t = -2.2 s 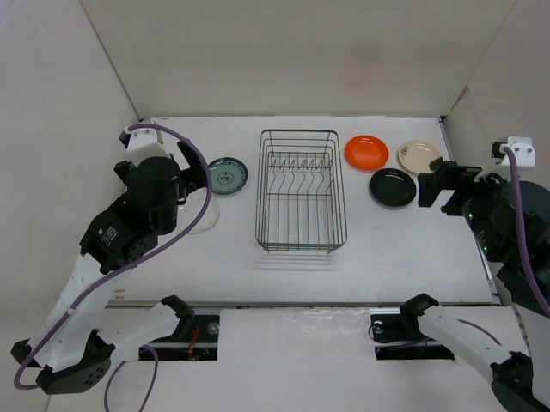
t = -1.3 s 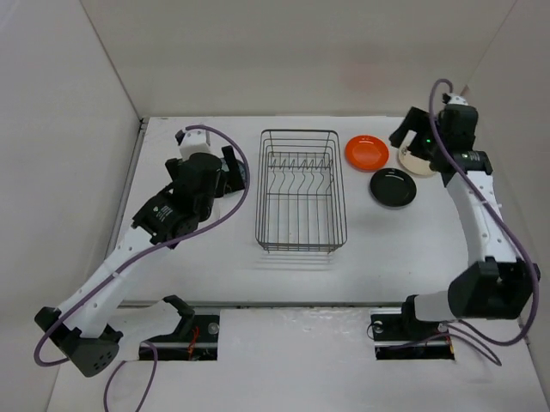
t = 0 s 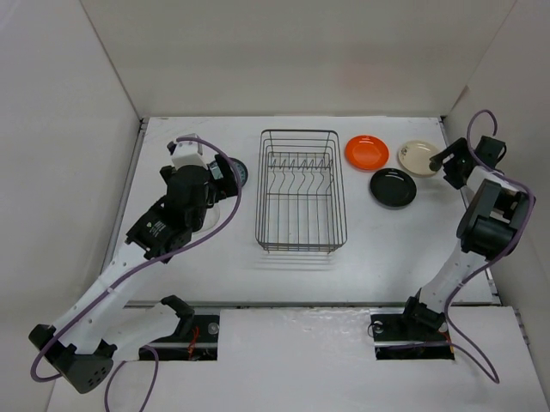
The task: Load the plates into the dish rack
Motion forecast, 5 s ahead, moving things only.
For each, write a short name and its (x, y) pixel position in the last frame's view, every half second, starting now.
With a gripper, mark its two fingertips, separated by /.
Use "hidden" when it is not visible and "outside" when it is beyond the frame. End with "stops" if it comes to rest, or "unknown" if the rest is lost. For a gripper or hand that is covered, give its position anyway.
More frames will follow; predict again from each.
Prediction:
cream plate: (420, 158) (420, 158) (419, 157) (418, 156) (420, 141) (401, 119) (354, 128) (344, 147) (339, 160) (336, 160) (330, 164)
robot's left gripper: (197, 180)/(232, 173) (197, 179)/(232, 172) (197, 179)/(232, 172) (194, 179)/(229, 171) (193, 180)/(228, 172) (190, 180)/(225, 171) (184, 180)/(216, 168) stops
robot's right gripper: (432, 158)/(444, 175) (429, 162)/(439, 177) (429, 162)/(436, 172) (433, 167)/(434, 168) (433, 160)/(433, 161) (434, 112)/(434, 112) (380, 121)/(380, 121) (354, 148)/(354, 148) (357, 150)/(357, 150) (351, 152)/(351, 152) (336, 155)/(351, 154)

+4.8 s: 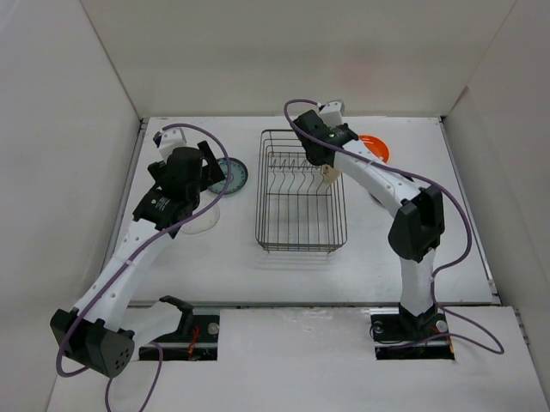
cream plate: (333, 160) (325, 171) stops
black plate: (393, 187) (393, 187) (393, 187) (393, 187) (393, 187) (391, 185) (395, 176) (401, 156) (346, 139) (333, 144) (326, 150)
robot's right gripper: (343, 154)/(351, 153) (334, 150)/(357, 149) (398, 154)/(420, 163) (408, 188)/(424, 203) (402, 194)/(414, 207) (404, 196)/(408, 200) (406, 193)/(406, 193) (431, 156)/(431, 156) (371, 136)/(371, 136) (351, 142)/(351, 142) (339, 146)/(339, 146)

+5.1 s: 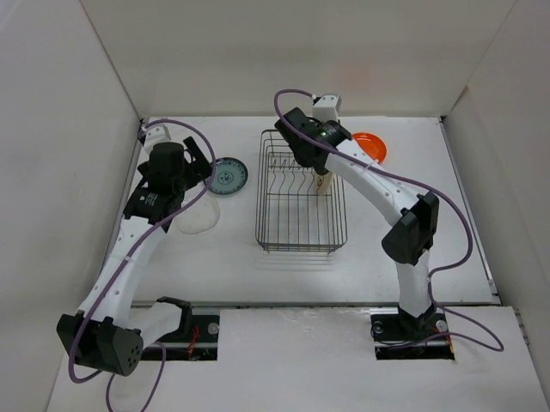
black plate: (325, 150) (326, 154) (326, 157) (323, 160) (316, 171) stops
robot's left gripper: (175, 178)/(205, 162) (176, 178)/(206, 162) (176, 178)/(206, 162) (176, 177)/(206, 162) (175, 177)/(206, 162) (175, 177)/(205, 161) (175, 165)/(205, 149) (160, 153)/(186, 134) (159, 157)/(185, 138) (159, 156)/(185, 137) (162, 161)/(187, 141)
robot's right gripper: (339, 147)/(339, 147) (340, 150)/(340, 150) (341, 152)/(341, 152) (336, 155)/(339, 155) (329, 150)/(348, 150) (391, 148)/(410, 159) (379, 159)/(394, 170) (378, 155)/(390, 165) (378, 155)/(385, 161) (380, 158)/(380, 159) (389, 159)/(389, 159)

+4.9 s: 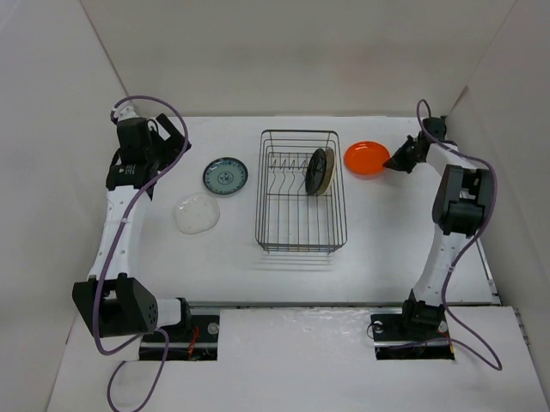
orange plate: (367, 158) (360, 112) hidden hidden (314, 152) (315, 153) (315, 155) (309, 169) stops
robot's left gripper: (161, 159)/(186, 140) (163, 161)/(188, 142) (161, 161)/(187, 142) (161, 161)/(187, 142) (162, 161)/(187, 142) (163, 161)/(188, 142) (163, 161)/(188, 142) (163, 161)/(188, 142) (160, 162)/(185, 142) (161, 170)/(185, 151) (184, 172)/(206, 159)
robot's right gripper: (384, 164)/(384, 164) (386, 108)/(386, 108) (356, 139)/(356, 139) (333, 141)/(333, 141) (327, 146)/(327, 146) (329, 147)/(329, 147) (326, 152)/(326, 152) (320, 154)/(328, 153) (291, 161)/(316, 157) (258, 154)/(285, 145) (290, 159)/(316, 139)

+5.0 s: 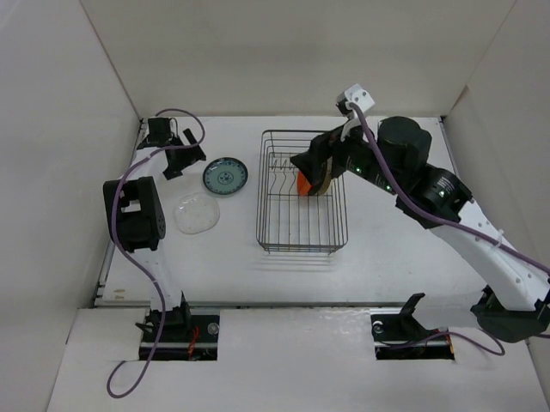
blue patterned plate: (225, 176) (225, 176) (225, 175) (227, 174) (225, 153) (251, 135) (265, 138) (261, 139) (296, 125) hidden hidden
robot's left gripper: (182, 172)/(204, 159) (197, 173)/(213, 165) (204, 176)/(211, 173) (208, 176)/(209, 175) (201, 157)/(202, 157) (226, 124)/(227, 124) (238, 132)/(239, 132) (232, 133)/(235, 132) (180, 146)/(206, 130) (172, 152)/(199, 134) (171, 152)/(198, 134)
robot's right gripper: (290, 157)/(316, 137) (290, 175)/(314, 156) (290, 175)/(313, 156) (292, 173)/(315, 154) (298, 161)/(320, 145) (293, 121)/(312, 111) (286, 122)/(298, 112) (275, 133)/(275, 133) (314, 125)/(314, 125) (328, 150)/(328, 150) (319, 154)/(319, 154)

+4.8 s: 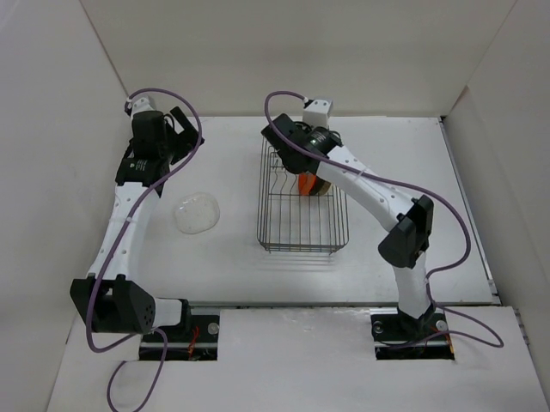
blue patterned plate: hidden (305, 159) (299, 172) stops
clear glass plate: (197, 213) (197, 213) (197, 213) (197, 213) (197, 213) (197, 213) (195, 205) (188, 169) (214, 161) (235, 159) (261, 136)
robot's left gripper: (171, 152)/(198, 134) (171, 152)/(198, 134) (160, 162)/(186, 141) (162, 218)/(180, 192) (181, 237)/(191, 220) (184, 237)/(190, 228) (185, 231)/(185, 230) (170, 188)/(171, 187) (198, 174)/(199, 174) (208, 176)/(209, 176) (181, 189)/(202, 173)
robot's right gripper: (323, 148)/(323, 148) (314, 158)/(314, 158) (297, 156)/(322, 155) (294, 139)/(329, 133) (280, 164)/(310, 152) (281, 159)/(311, 147) (281, 160)/(311, 147) (279, 160)/(300, 143) (254, 162)/(270, 149) (245, 156)/(245, 156) (280, 132)/(282, 133)

